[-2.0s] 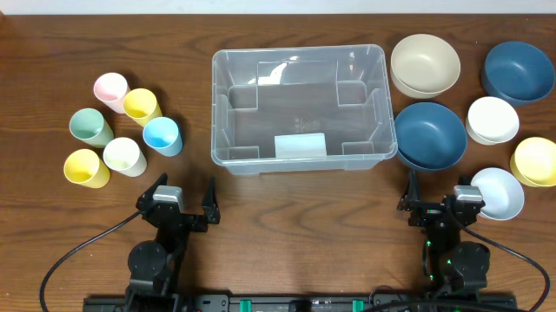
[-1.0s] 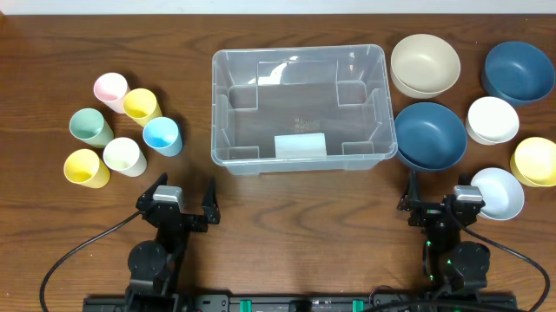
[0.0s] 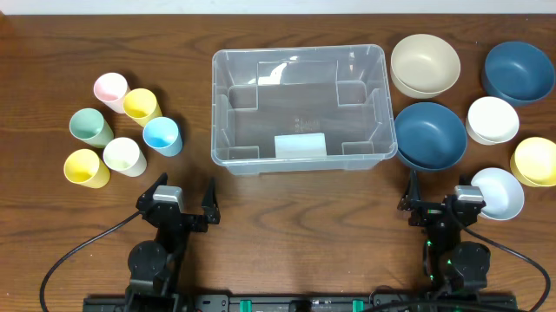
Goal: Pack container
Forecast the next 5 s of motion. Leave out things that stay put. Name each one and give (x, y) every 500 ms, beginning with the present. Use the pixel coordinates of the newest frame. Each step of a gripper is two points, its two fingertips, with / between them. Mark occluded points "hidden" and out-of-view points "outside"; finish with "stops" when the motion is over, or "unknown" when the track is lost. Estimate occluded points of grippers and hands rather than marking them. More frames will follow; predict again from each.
large blue bowl: (430, 136) (430, 136) (430, 136) (430, 136) (430, 136) (430, 139) (427, 145) (436, 144) (439, 112) (393, 81) (357, 81)
robot's right gripper: (413, 171)/(460, 175) (452, 152)/(510, 158) (430, 100)/(487, 106) (465, 108)/(507, 138) (447, 151)/(477, 180) (440, 168)/(456, 185) (450, 175)/(450, 175) (456, 174)/(456, 174) (488, 124)/(488, 124) (419, 83)/(419, 83) (378, 89)/(378, 89)

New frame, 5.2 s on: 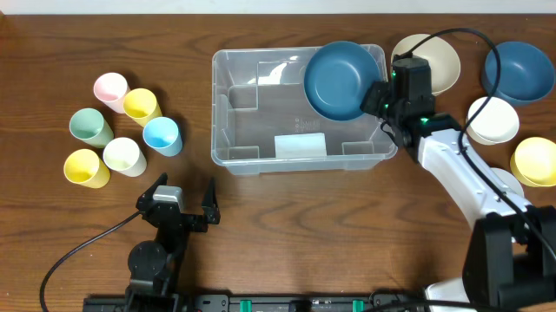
clear plastic bin: (302, 109) (300, 102) (298, 94) (299, 94) (300, 94) (300, 94) (300, 94) (300, 94) (299, 99) (299, 105) (299, 107)
large blue bowl: (342, 81) (335, 88) (328, 95) (329, 96) (331, 96) (331, 96) (331, 96) (331, 96) (329, 99) (326, 101) (325, 102)
robot's right gripper: (374, 91)/(374, 91) (362, 91)/(362, 91) (349, 85)/(366, 90) (358, 78)/(379, 82) (363, 96)/(383, 98) (324, 115)/(343, 109) (256, 110)/(272, 103) (241, 127)/(255, 120) (246, 143)/(258, 138) (265, 94)/(282, 89) (395, 58)/(418, 66)

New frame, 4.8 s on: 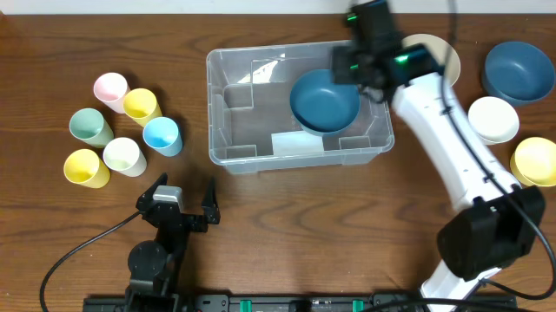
large beige bowl: (425, 66) (425, 66) (421, 66) (401, 72) (421, 52) (424, 35) (329, 63) (320, 83) (322, 99) stops
robot's right gripper: (336, 63)/(359, 64) (423, 67)/(443, 79) (421, 87)/(434, 97) (427, 91)/(427, 91) (454, 94)/(454, 94) (468, 37)/(468, 37) (366, 71)/(366, 71) (357, 82)/(359, 83) (350, 79)/(368, 84) (467, 53)/(487, 68) (542, 85)/(554, 103)

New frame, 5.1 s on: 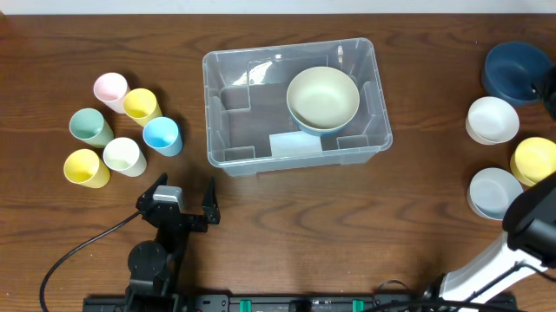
large blue bowl: (518, 74) (518, 74) (518, 74) (506, 81) (517, 36) (395, 30) (315, 68) (321, 84) (323, 90) stops
small white bowl: (492, 120) (492, 120) (492, 120) (488, 136) stops
robot's right gripper: (541, 90)/(553, 107) (535, 95)/(546, 110) (525, 99)/(535, 113) (528, 107)/(528, 107) (537, 65)/(538, 65) (399, 38)/(401, 39) (354, 70)/(354, 70) (348, 86)/(363, 89) (342, 78)/(379, 85) (430, 79)/(469, 99) (457, 116)/(486, 138)

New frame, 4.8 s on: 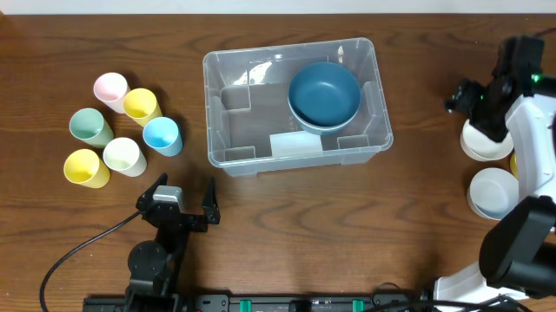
small white bowl: (487, 137) (487, 137) (486, 143) (485, 149) (481, 144) (465, 94) (402, 59) (296, 64) (268, 80) (265, 85) (249, 98)
robot's right gripper: (452, 107)/(484, 129) (459, 123)/(485, 141) (459, 135)/(474, 145) (458, 140)/(468, 146) (465, 137)/(465, 137) (457, 110)/(457, 110) (381, 34)/(381, 34) (256, 76)/(256, 76) (245, 84)/(245, 84) (244, 88)/(245, 88) (238, 89)/(252, 88)

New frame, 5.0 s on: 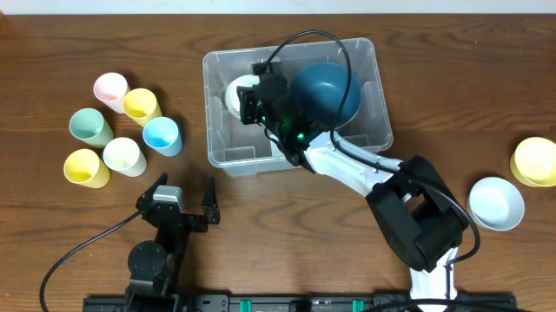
small pale grey bowl: (495, 204) (495, 204) (495, 204) (495, 204) (495, 204) (494, 203) (485, 198) (467, 123) (335, 67) (271, 71) (255, 87)
robot's right gripper: (238, 89)/(252, 88) (239, 105)/(261, 101) (324, 82)/(369, 85) (460, 118)/(495, 145) (470, 177)/(493, 204) (468, 191)/(476, 201) (468, 186)/(468, 186) (449, 119)/(449, 119) (295, 73)/(295, 73) (243, 94)/(243, 94) (232, 99)/(233, 99)

